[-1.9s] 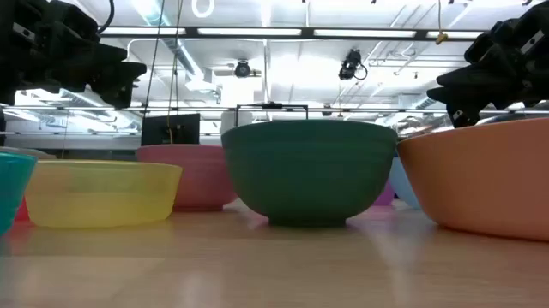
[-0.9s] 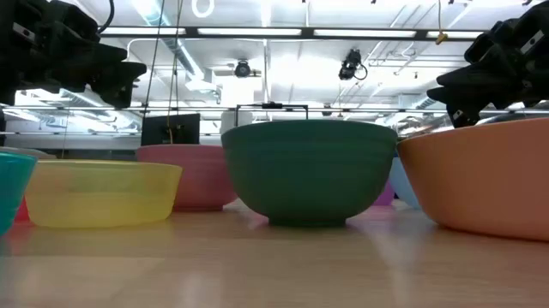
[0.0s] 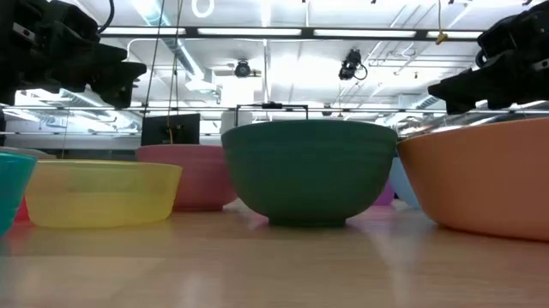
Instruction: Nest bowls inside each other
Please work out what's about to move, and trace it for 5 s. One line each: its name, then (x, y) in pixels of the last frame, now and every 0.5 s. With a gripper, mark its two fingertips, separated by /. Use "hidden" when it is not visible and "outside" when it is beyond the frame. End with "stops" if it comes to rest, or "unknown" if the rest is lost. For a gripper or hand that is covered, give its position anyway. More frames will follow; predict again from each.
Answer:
robot's left gripper: (142, 70)/(124, 57) (143, 55)/(125, 37) (144, 44)/(126, 27) (142, 10)/outside (159, 35)/(152, 20) (179, 72)/(180, 63) (190, 78)/(193, 71) (191, 91)/(193, 85) (191, 91)/(194, 85) (175, 107)/(181, 102) (173, 109)/(179, 103)
robot's right gripper: (438, 88)/(429, 92) (435, 32)/(426, 44) outside (427, 19)/(420, 32) outside/(399, 1) outside outside (309, 17)/(310, 29) (318, 40)/(320, 51) (368, 65)/(365, 73) (420, 47)/(414, 63)

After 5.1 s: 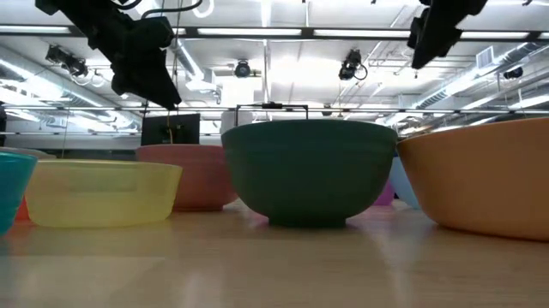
orange bowl: (525, 178) (525, 178) (525, 178) (516, 178) (481, 152) (427, 110) (433, 132) (438, 154) (443, 171) stops
dark green bowl: (309, 172) (309, 172) (309, 172) (297, 172) (293, 172) stops
light blue bowl: (460, 181) (460, 181) (460, 181) (459, 181) (459, 181) (461, 181) (453, 181) (446, 181) (440, 181) stops
robot's left gripper: (173, 109)/(179, 103) (173, 109)/(179, 103) (173, 109)/(179, 104) (173, 109)/(179, 104) (181, 102)/(187, 96) stops
robot's right gripper: (423, 58)/(415, 73) (436, 141)/(418, 147) (425, 173)/(404, 172) (429, 190)/(427, 190) (410, 94)/(410, 94) (399, 102)/(399, 102) (417, 149)/(417, 149) (389, 105)/(392, 108) (325, 25)/(328, 36) (315, 65)/(318, 80) (317, 134)/(322, 151)

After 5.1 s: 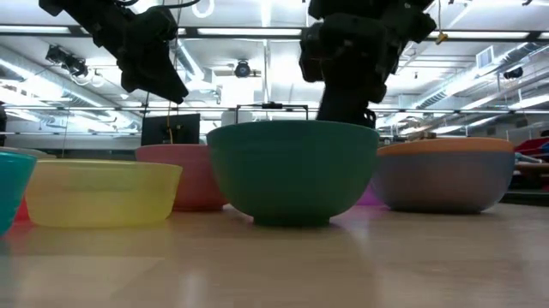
orange bowl: (443, 171) (443, 171) (443, 171) (442, 171) (440, 172) (436, 174) (431, 177) stops
dark green bowl: (293, 172) (306, 168) (349, 134) (388, 86) (430, 151) (428, 160) (425, 169) stops
pale pink bowl: (196, 177) (196, 177) (196, 177) (196, 177) (196, 177) (196, 177) (196, 177) (190, 175) (186, 164) (250, 137) (332, 108)
robot's left gripper: (181, 102)/(186, 96) (182, 102)/(186, 95) (182, 102)/(186, 95) (182, 101)/(187, 95) (182, 101)/(187, 95) (182, 102)/(186, 94) (144, 135)/(124, 131) (144, 153)/(118, 158) (150, 171)/(140, 174) (218, 61)/(218, 61) (331, 40)/(331, 40)
robot's right gripper: (318, 139)/(324, 155) (327, 169)/(332, 179) (327, 158)/(327, 158) (398, 93)/(398, 93) (416, 138)/(416, 139) (412, 116)/(417, 119) (415, 76)/(422, 84) (412, 96)/(419, 101) (410, 101)/(418, 105) (411, 95)/(418, 98) (427, 43)/(433, 55)

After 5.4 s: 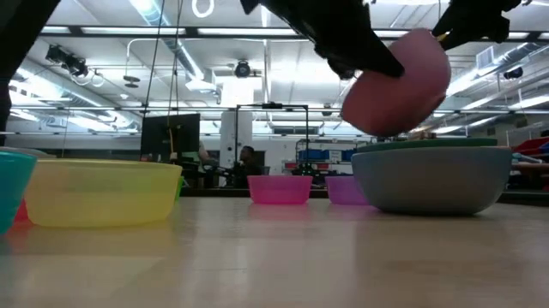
pale pink bowl: (397, 84) (420, 124) (429, 142) stops
translucent hot pink bowl: (280, 190) (280, 190) (280, 190) (280, 190) (280, 190) (280, 190) (280, 190) (280, 190) (282, 181) (292, 136) (373, 61)
robot's left gripper: (400, 73)/(400, 73) (409, 71)/(414, 56) (320, 13)/outside (225, 4)/outside (203, 29)/(202, 27) (176, 38)/(174, 38) (162, 13)/(162, 9) (161, 11)/(161, 7) (161, 11)/(162, 7) (163, 10)/(164, 6) (158, 47)/(157, 47)
robot's right gripper: (432, 37)/(436, 50) (434, 38)/(438, 52) (415, 39)/(420, 53) (338, 68)/(347, 77) (274, 83)/(283, 88) (258, 138)/(268, 139) (259, 172)/(270, 173) (257, 182)/(268, 182) (264, 198)/(270, 199) (278, 155)/(278, 155) (371, 59)/(371, 59)

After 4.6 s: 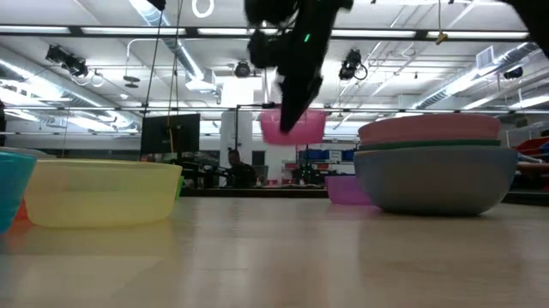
translucent hot pink bowl: (293, 127) (382, 67) (428, 98) hidden hidden hidden hidden hidden hidden hidden hidden
translucent lime green bowl: (153, 190) (153, 190) (153, 190) (153, 190) (153, 190) (153, 190) (153, 190) (153, 190) (170, 175) (236, 111) (327, 54)
robot's left gripper: (164, 11)/(165, 7) (156, 62)/(155, 63) (157, 100)/(155, 103) (163, 98)/(161, 102) (149, 129)/(142, 132) (146, 150)/(142, 151) (149, 162)/(144, 163) (152, 183)/(148, 186) (160, 190)/(160, 190) (245, 96)/(245, 96) (339, 35)/(339, 35)
robot's right gripper: (285, 130)/(285, 130) (395, 58)/(395, 58) (415, 104)/(415, 106) (393, 84)/(397, 89) (393, 5)/(400, 19) (388, 15)/(396, 27) (388, 16)/(396, 28) (388, 16)/(396, 28) (388, 18)/(396, 29) (404, 3)/(412, 12) outside

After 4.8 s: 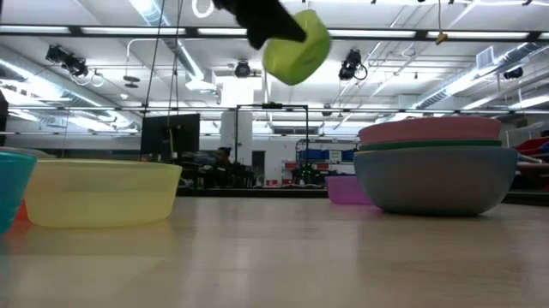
translucent lime green bowl: (297, 48) (364, 67) (392, 94) hidden hidden hidden hidden hidden hidden hidden hidden
translucent yellow bowl: (101, 193) (101, 193) (101, 193) (101, 193) (101, 193) (101, 193) (101, 193) (101, 193) (101, 193) (111, 192) (134, 190)
robot's left gripper: (305, 39)/(305, 39) (381, 55)/(381, 55) (410, 77)/(412, 75) (418, 69)/(425, 54) (300, 46)/(300, 35) outside (164, 9)/outside (162, 33)/(160, 16) (163, 20)/(162, 2) stops
robot's right gripper: outside outside outside outside outside outside/(300, 13) (227, 56)/(239, 78) (166, 82)/(186, 106) (155, 150)/(180, 165) (162, 174)/(187, 186) (166, 188)/(182, 195)

